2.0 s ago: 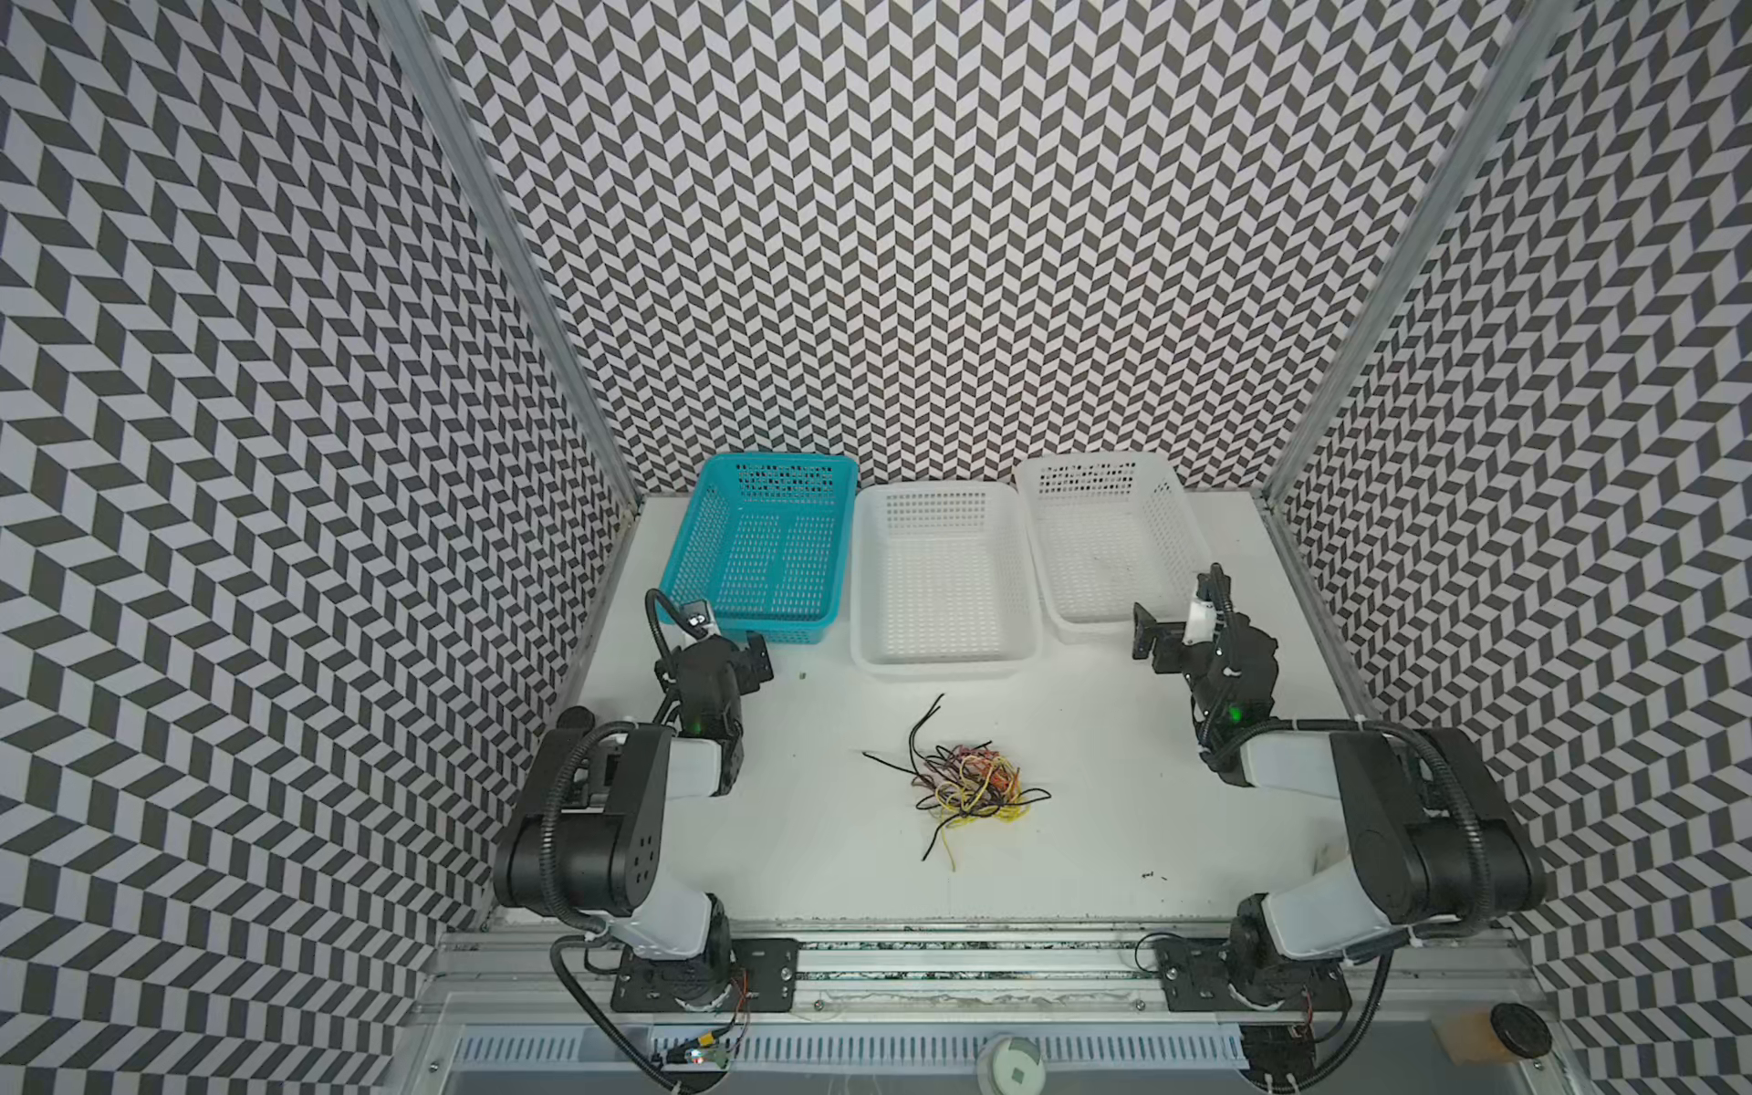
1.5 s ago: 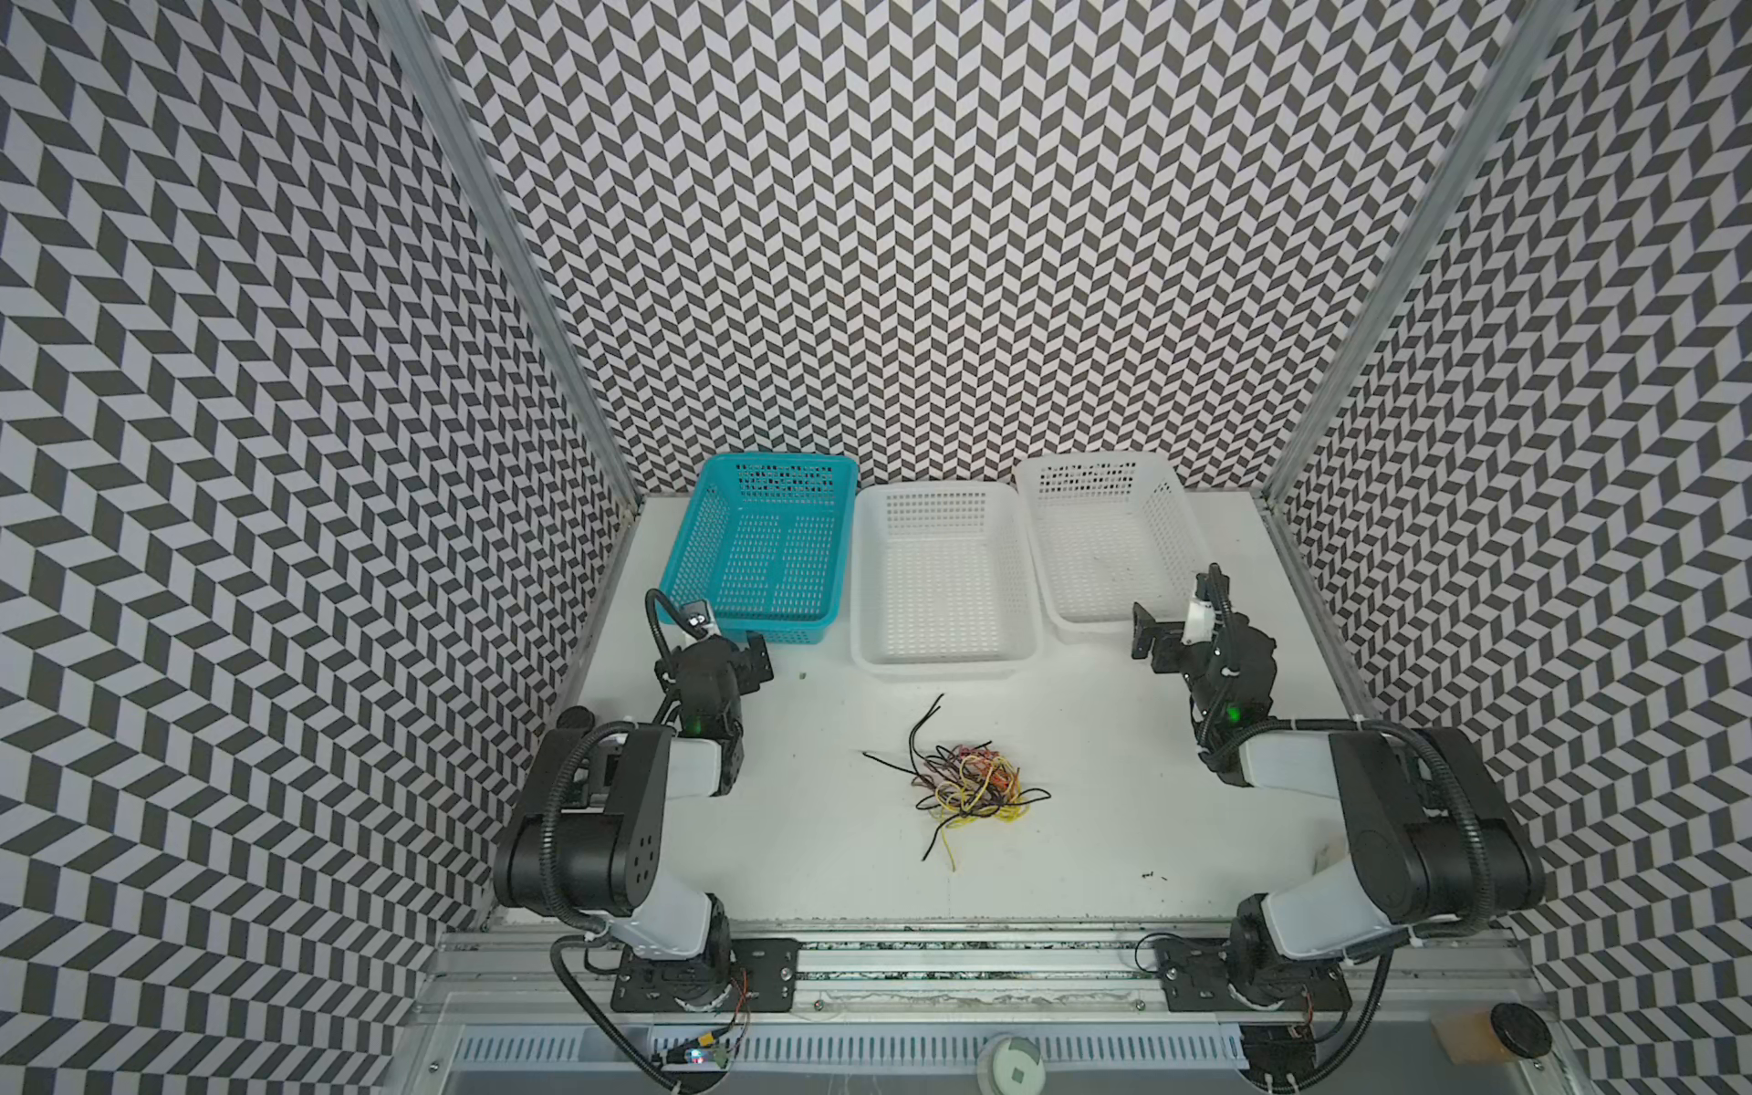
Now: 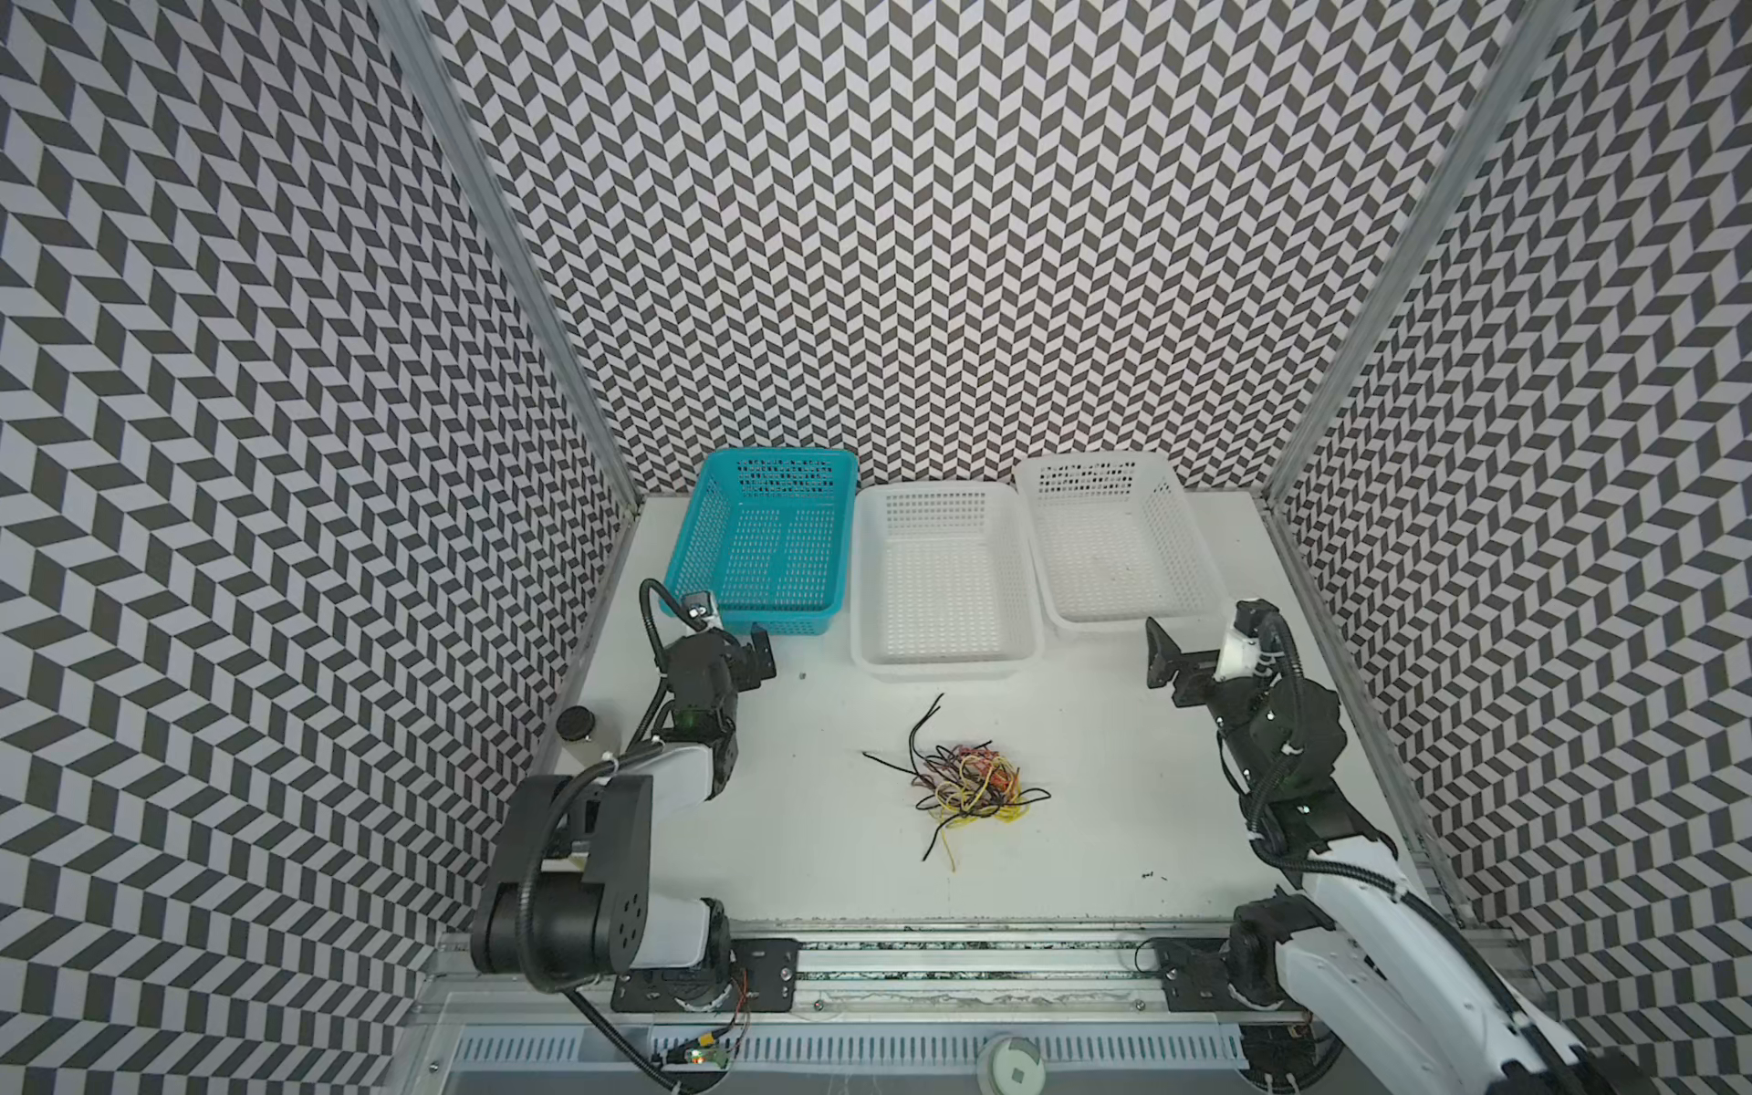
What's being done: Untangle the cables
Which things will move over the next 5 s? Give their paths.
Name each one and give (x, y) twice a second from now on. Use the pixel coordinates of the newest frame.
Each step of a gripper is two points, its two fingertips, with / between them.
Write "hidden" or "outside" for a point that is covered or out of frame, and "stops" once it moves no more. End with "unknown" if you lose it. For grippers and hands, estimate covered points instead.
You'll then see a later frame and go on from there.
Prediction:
red cable: (975, 775) (975, 775) (975, 775) (975, 775) (975, 775) (969, 775) (969, 763) (969, 752) (975, 747) (945, 755) (954, 758)
left gripper: (728, 632)/(764, 627) (714, 607)/(750, 579) (784, 661)/(828, 648) (846, 706)/(879, 704) (887, 734)/(912, 736) (923, 758)/(942, 769) (936, 769)/(953, 781) (950, 779)/(964, 792) (953, 783)/(966, 794) (927, 783)/(937, 794) (944, 779)/(952, 788)
right gripper: (1150, 619)/(1202, 638) (1079, 644)/(1131, 645) (1023, 760)/(1069, 745) (1007, 813)/(1040, 788) (999, 794)/(1021, 769) (999, 786)/(1013, 766) (1005, 781)/(1015, 761) (1011, 777)/(1018, 755) (1018, 772)/(1024, 753) (1038, 762)/(1057, 747) (1025, 758)/(1060, 738)

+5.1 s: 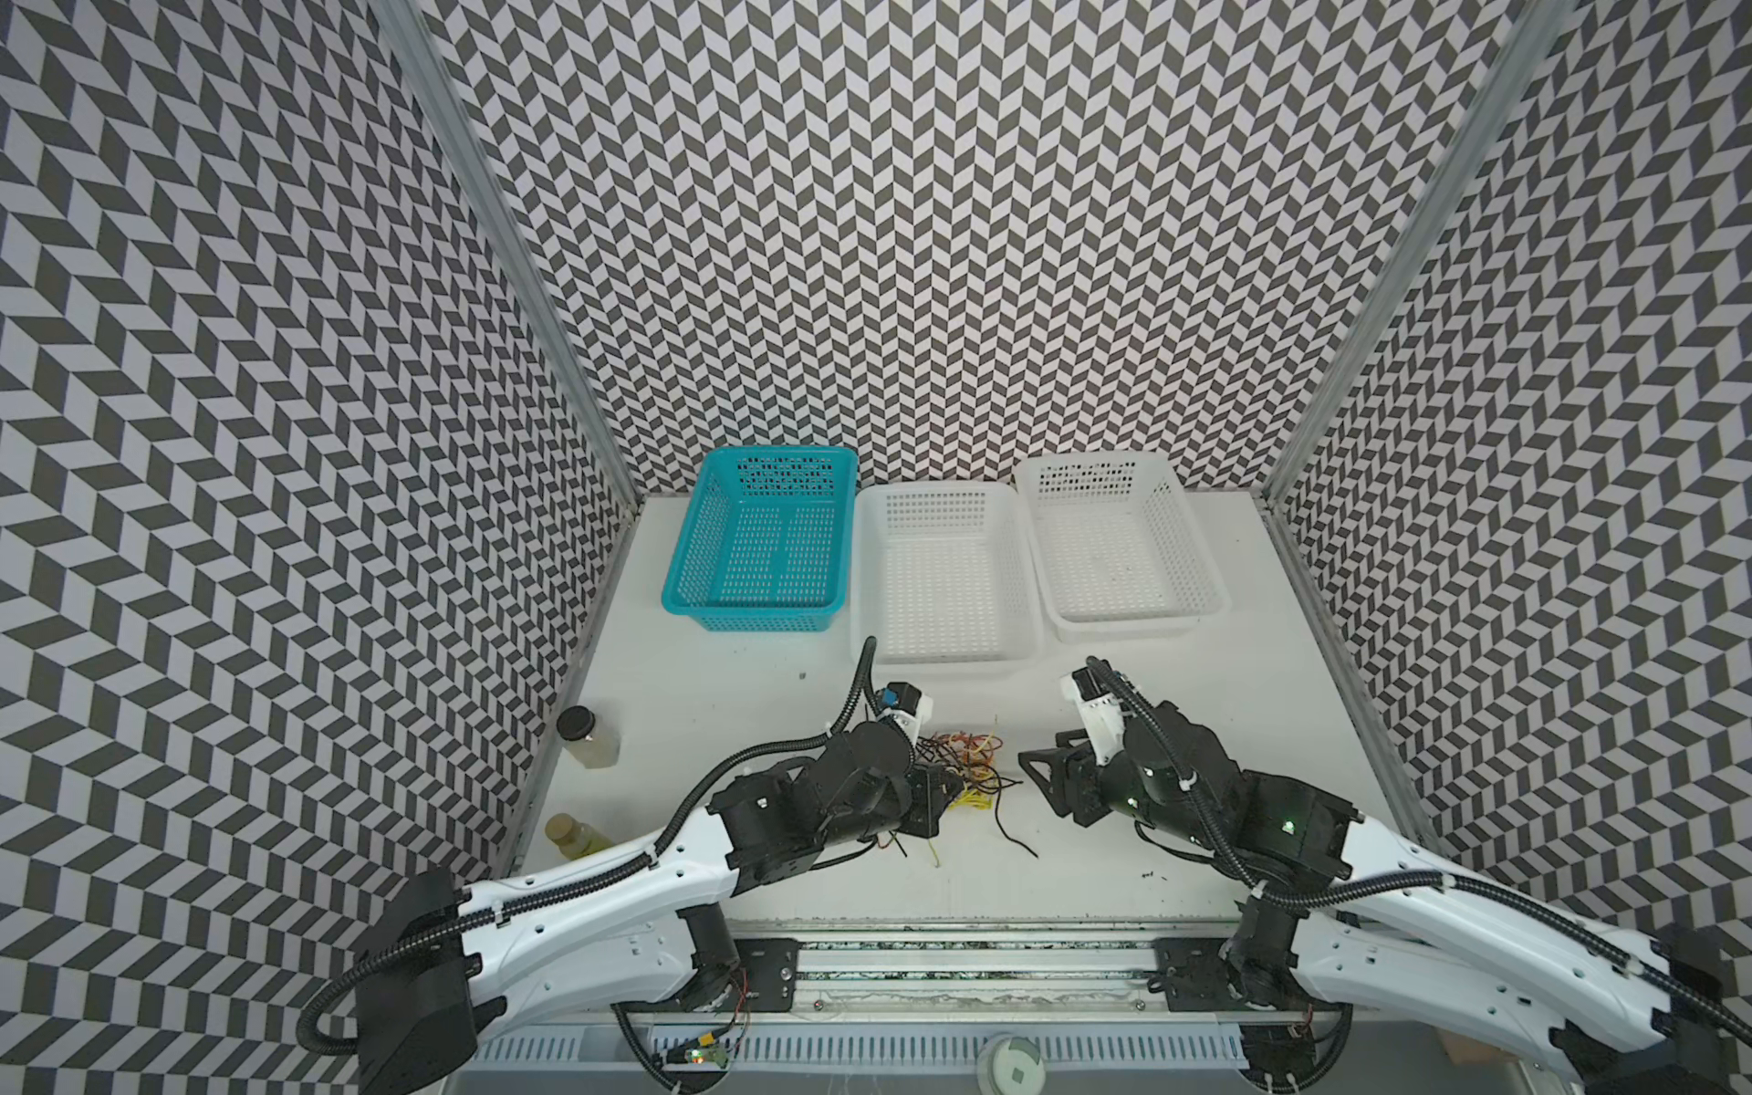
short yellow cable: (972, 777) (988, 780) (999, 788) (1001, 791) (996, 793) (986, 790) (989, 755) (992, 720) stops
black cable: (958, 777) (983, 775) (996, 777) (1007, 771) (1000, 776) (981, 781) (985, 770) (989, 760) (987, 757) (979, 761) (972, 764)
red cable: (961, 758) (980, 756) (1005, 769) (1020, 772) (1010, 785) (990, 794) stops
long yellow cable: (966, 791) (980, 794) (996, 805) (1009, 803) (1009, 809) (987, 819) (997, 819) (1006, 819) (1006, 819) (998, 819) (991, 819)
left gripper: (953, 777)/(961, 786) (969, 780)/(977, 786) (977, 786)/(983, 794) (957, 776)/(962, 783) (949, 766)/(954, 773) (954, 762)/(960, 770) (961, 766)/(969, 777) (969, 770)/(979, 783) (974, 764)/(985, 778) (979, 750)/(988, 765) (983, 736)/(991, 753)
right gripper: (1018, 758)/(1057, 736) (994, 772)/(1024, 750) (1016, 766)/(1024, 756) (1054, 756)/(1059, 747) (1054, 763)/(1068, 746) (1015, 772)/(1045, 739) (1009, 747)/(1029, 724) (1004, 722)/(1014, 709) (1000, 714)/(1006, 705) stops

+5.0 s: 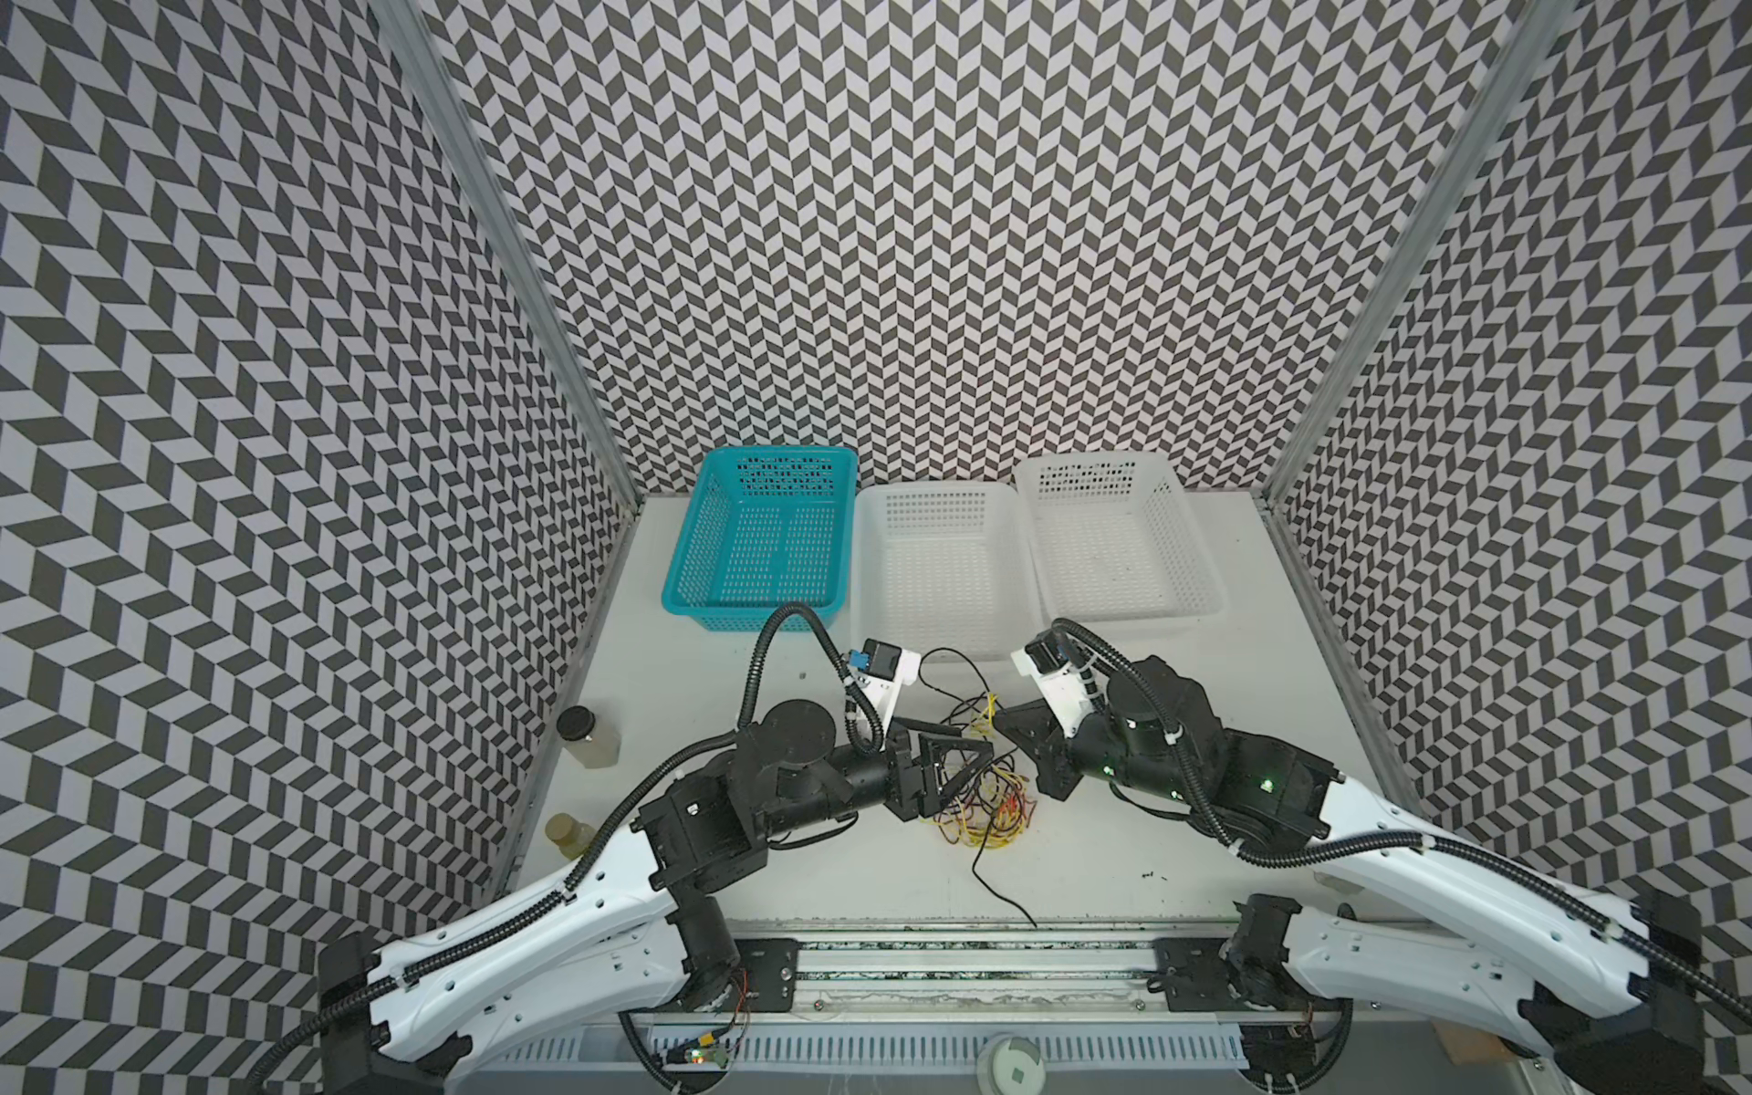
short yellow cable: (985, 717) (985, 718) (983, 720) (979, 720) (960, 713) (906, 683) (899, 675) (975, 690) (993, 690) stops
left gripper: (983, 736)/(991, 753) (985, 729)/(995, 746) (983, 727)/(989, 742) (979, 731)/(982, 736) (957, 723)/(960, 729) (888, 686)/(891, 694) (875, 677)/(878, 683) (951, 687)/(954, 692) (968, 686)/(971, 691) stops
right gripper: (994, 720)/(999, 712) (989, 725)/(995, 717) (985, 732)/(991, 724) (985, 734)/(991, 726) (994, 737)/(999, 729) (1028, 742)/(1034, 734) (1028, 735)/(1046, 719) (1016, 727)/(1050, 696) (1019, 726)/(1052, 696) (1024, 716)/(1058, 689) (1029, 707)/(1057, 686)

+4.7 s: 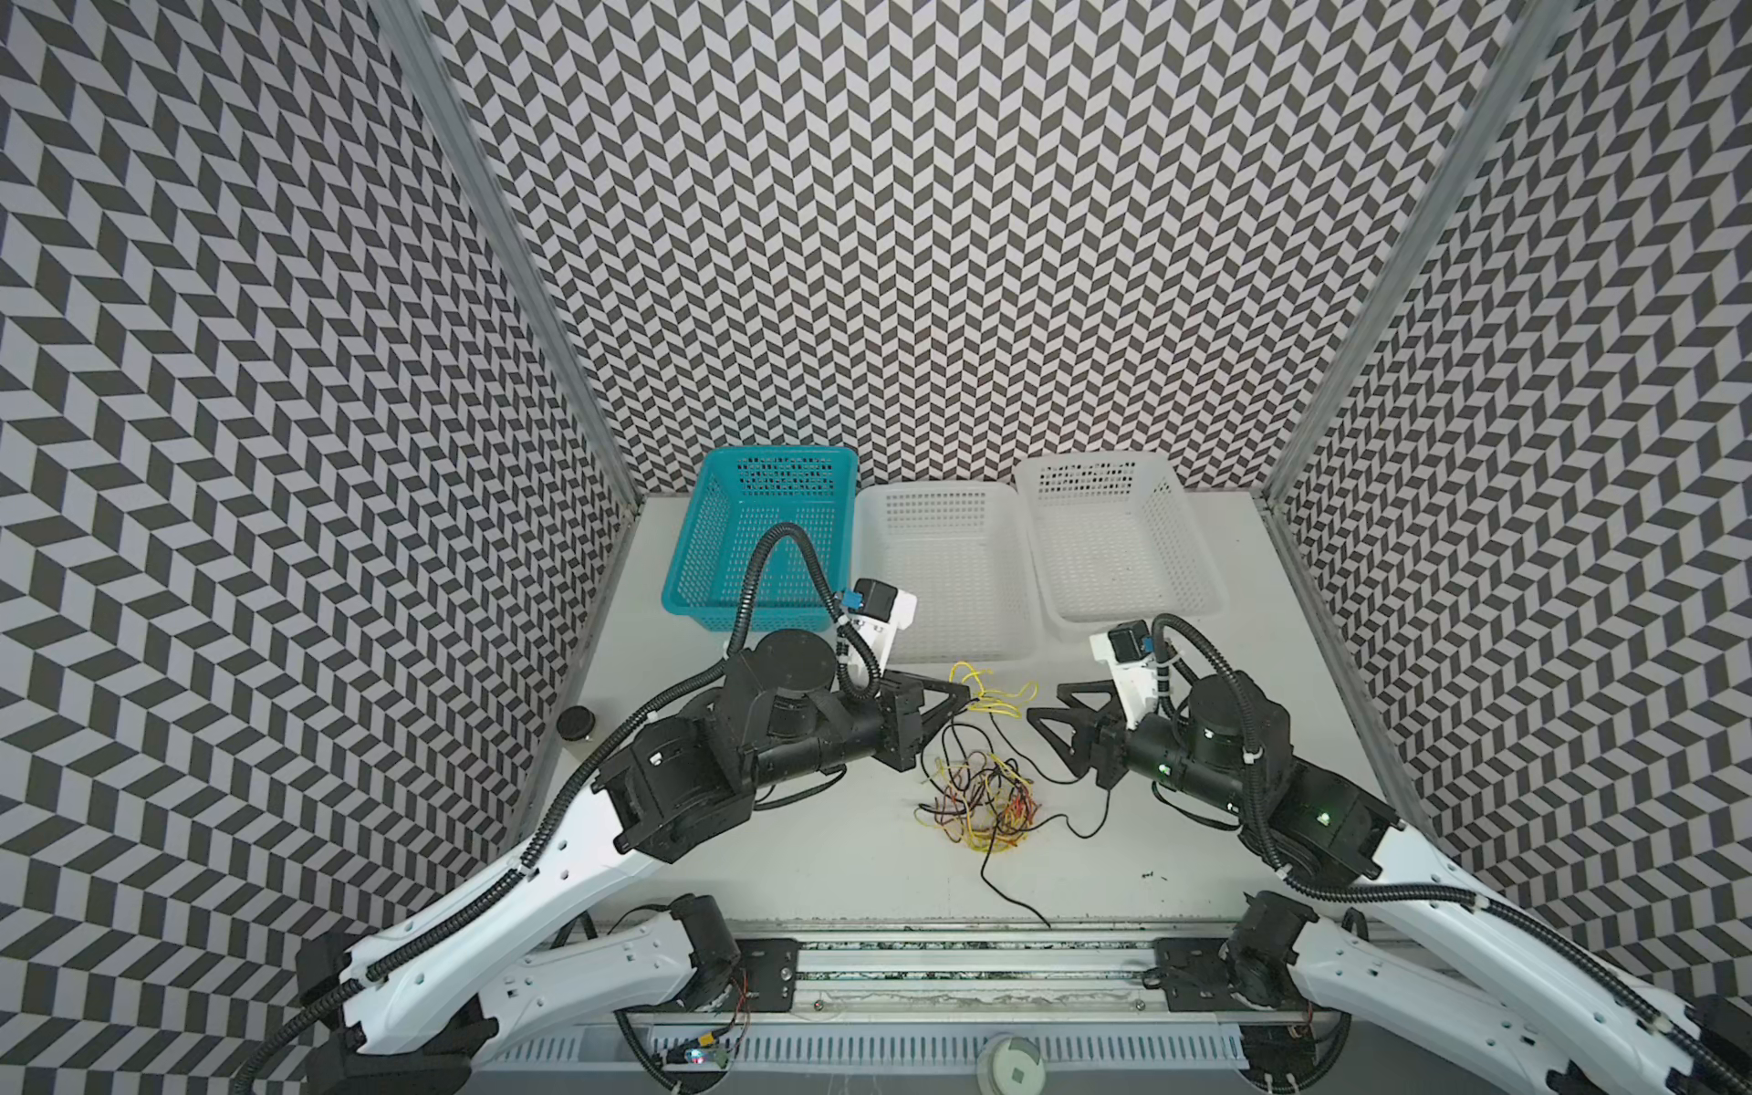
short yellow cable: (991, 693) (991, 697) (991, 701) (1012, 659) (1066, 597) (1102, 558) (1098, 579) (1100, 594) stops
left gripper: (969, 687)/(972, 693) (969, 692)/(972, 698) (969, 698)/(972, 703) (998, 652)/(1001, 658) (1057, 581)/(1060, 588) (1092, 538)/(1095, 546) (1092, 537)/(1098, 549) (1084, 529)/(1093, 544) (1022, 571)/(1037, 581) (950, 704)/(965, 714) (950, 765)/(961, 781)
right gripper: (1024, 712)/(1059, 687) (1033, 704)/(1055, 686) (1042, 696)/(1051, 684) (1092, 692)/(1117, 683) (1147, 699)/(1199, 692) (1189, 712)/(1259, 705) (1188, 721)/(1257, 712) (1144, 739)/(1207, 722) (1044, 782)/(1090, 751) (1010, 805)/(1042, 780) (1013, 799)/(1036, 781)

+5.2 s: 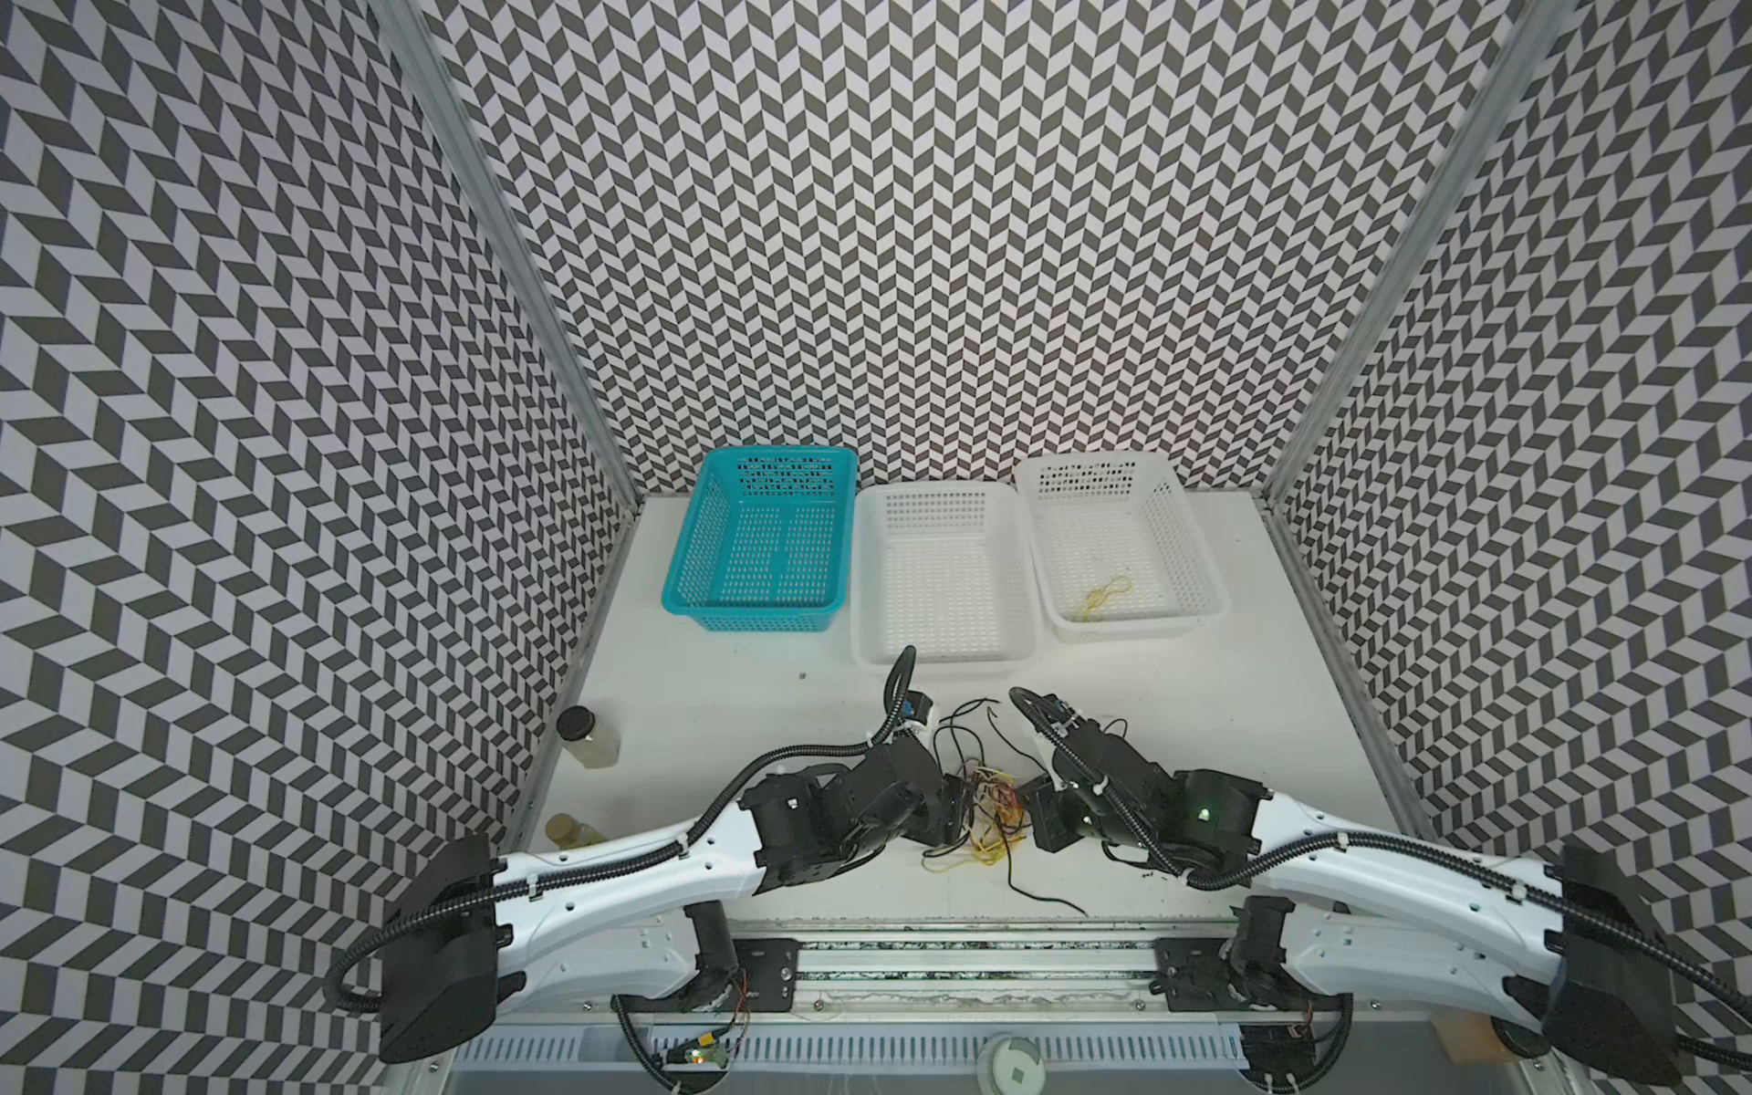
black cable: (1007, 786) (1012, 791) (1008, 778) (987, 762) (978, 766) (979, 768) (986, 769) (994, 769) (994, 766) (994, 764) (1015, 764)
red cable: (999, 805) (1007, 805) (1015, 787) (1008, 760) (1038, 758) (1035, 751) (1035, 736) (1057, 736) (1068, 739) (1092, 742) (1135, 754)
long yellow cable: (985, 829) (993, 835) (999, 820) (956, 803) (953, 802) (950, 803) (955, 806) (975, 810) (980, 808) (999, 788) (1017, 779)
left gripper: (964, 783)/(972, 802) (992, 806)/(1000, 820) (989, 802)/(994, 811) (942, 784)/(948, 792) (934, 785)/(939, 794) (933, 785)/(939, 793) (943, 784)/(948, 793) (966, 788)/(972, 797) (969, 783)/(975, 791) (975, 761)/(980, 769) (998, 751)/(1003, 759)
right gripper: (1018, 794)/(1038, 780) (1021, 786)/(1030, 778) (1049, 770)/(1055, 762) (1120, 723)/(1126, 715) (1207, 700)/(1212, 691) (1158, 727)/(1177, 712) (1063, 761)/(1097, 742) (1010, 766)/(1040, 756) (1024, 766)/(1032, 761) (1054, 777)/(1059, 772) (1113, 775)/(1118, 768)

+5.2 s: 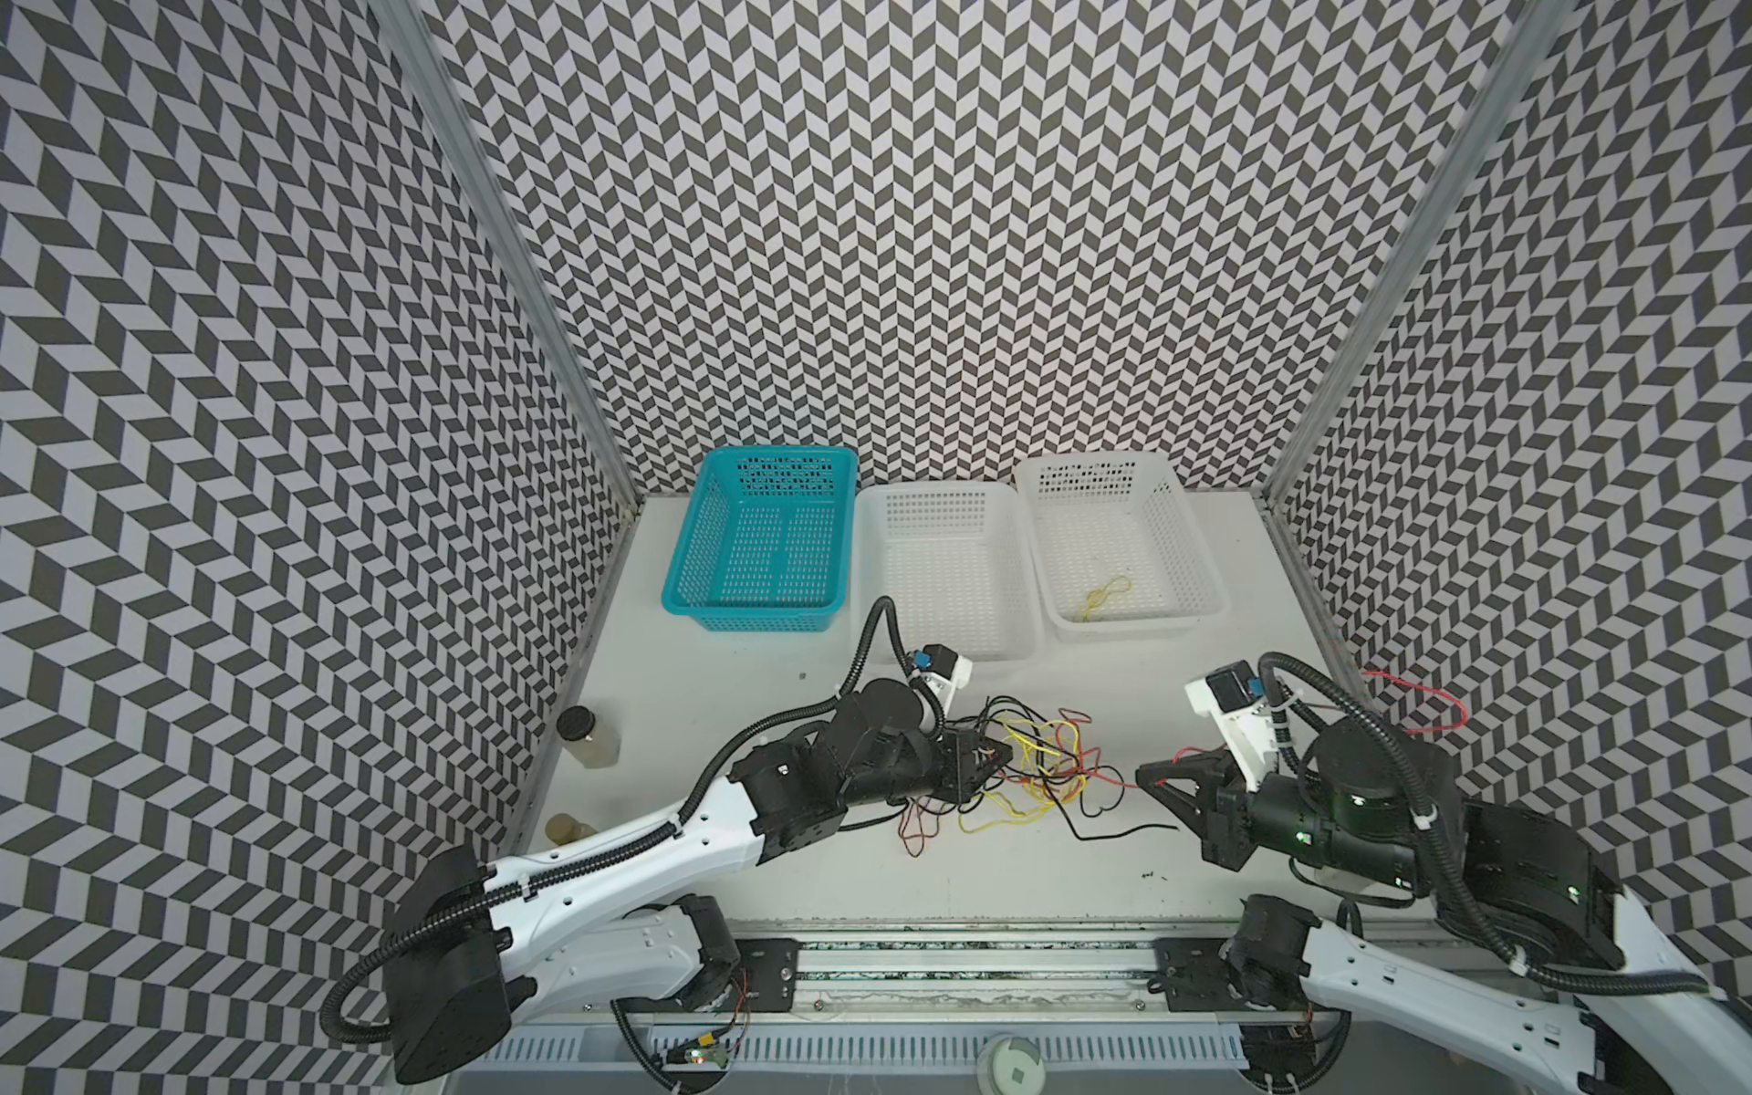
black cable: (1024, 764) (1028, 766) (1025, 773) (1004, 787) (1002, 796) (1010, 803) (1014, 795) (1021, 782) (1035, 785) (1049, 794) (1054, 794)
red cable: (1152, 758) (1158, 758) (1146, 757) (1117, 764) (1106, 768) (1103, 766) (1115, 755) (1136, 739) (1168, 750) (1203, 774) (1210, 777)
long yellow cable: (1024, 775) (1020, 771) (1005, 779) (968, 806) (961, 816) (968, 816) (986, 804) (1009, 788) (1027, 788) stops
left gripper: (1007, 747)/(1013, 756) (1007, 744)/(1013, 752) (991, 754)/(996, 762) (955, 780)/(959, 789) (951, 787)/(955, 795) (958, 786)/(964, 794) (966, 788)/(972, 796) (980, 791)/(985, 799) stops
right gripper: (1136, 775)/(1142, 766) (1144, 769)/(1151, 761) (1140, 766)/(1157, 750) (1090, 765)/(1118, 738) (1026, 773)/(1052, 748) (984, 781)/(1003, 762) (1000, 756)/(1010, 745) (1021, 725)/(1026, 717) (1039, 709)/(1045, 700) (1069, 693)/(1075, 683) (1090, 684)/(1095, 676)

